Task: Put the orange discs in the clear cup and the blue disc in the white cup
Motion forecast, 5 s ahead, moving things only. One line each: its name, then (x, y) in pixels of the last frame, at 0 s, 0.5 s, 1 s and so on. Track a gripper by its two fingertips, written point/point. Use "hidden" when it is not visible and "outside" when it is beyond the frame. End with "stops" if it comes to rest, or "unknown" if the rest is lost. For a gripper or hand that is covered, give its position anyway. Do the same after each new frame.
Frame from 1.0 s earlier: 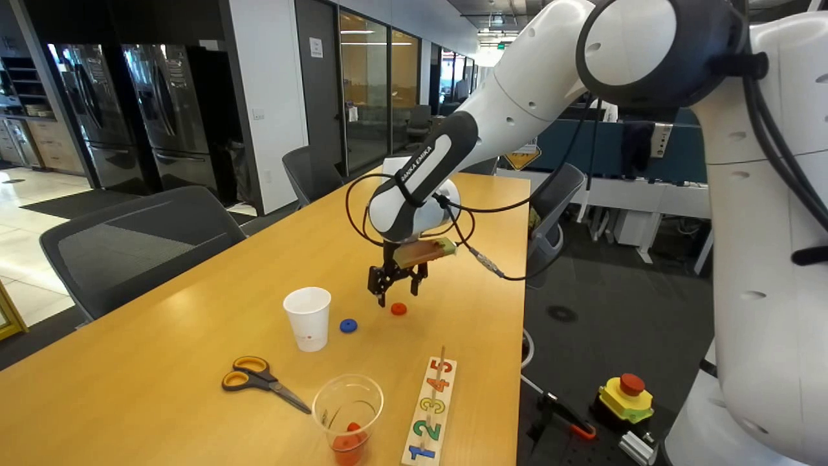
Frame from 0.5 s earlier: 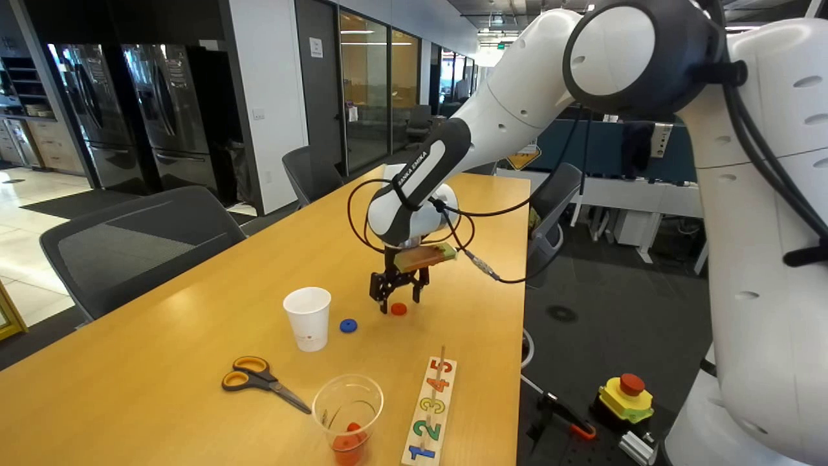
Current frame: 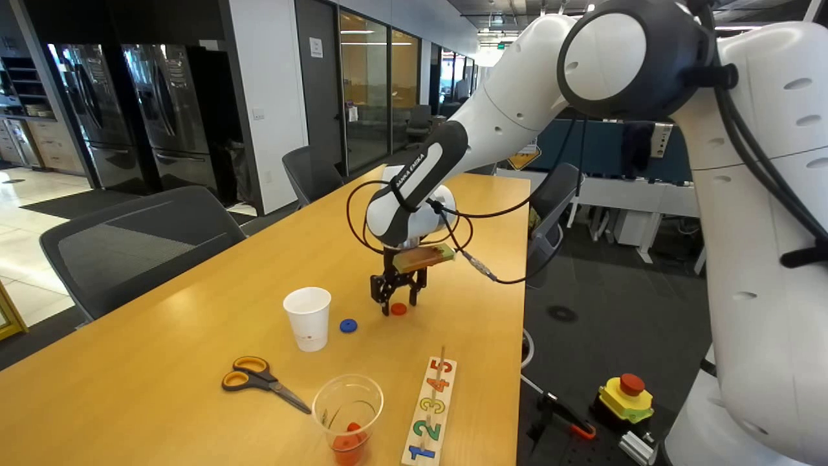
orange disc: (399, 308) (400, 307) (389, 306) (376, 309) (364, 347) (360, 392) (356, 426) stops
gripper: (413, 304)/(388, 313) (405, 304)/(392, 309) (396, 302)/(383, 307) (380, 302)/(367, 310) (366, 338)/(351, 351) (353, 381)/(339, 399) (361, 382)/(339, 414) (370, 351)/(344, 387) (360, 320)/(343, 348) (357, 315)/(346, 339) (355, 309)/(345, 333)

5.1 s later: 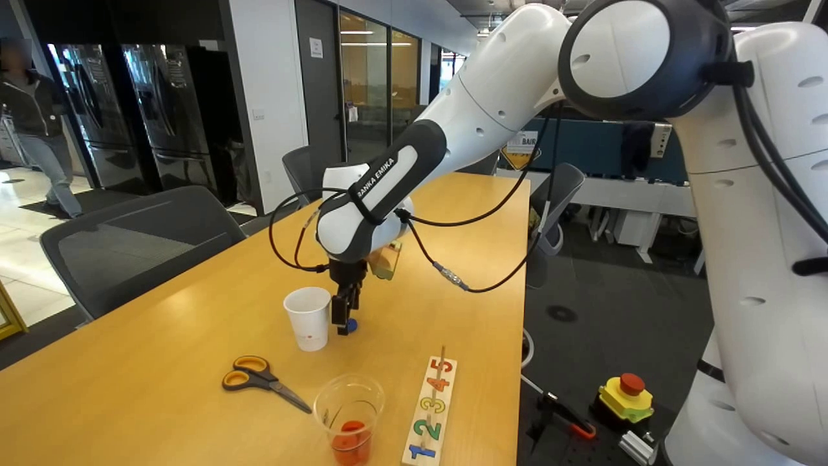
blue disc: (348, 325) (349, 324) (349, 324) (344, 313) (334, 294) (324, 276) (318, 286) (312, 298) hidden hidden hidden
gripper: (354, 309)/(345, 333) (355, 311)/(345, 334) (352, 317)/(347, 330) (356, 309)/(350, 319) (346, 275)/(337, 284) (330, 269)/(320, 279) (312, 284)/(300, 293) (318, 293)/(306, 303) (335, 284)/(311, 303) (395, 263)/(377, 279) (470, 232)/(451, 246)

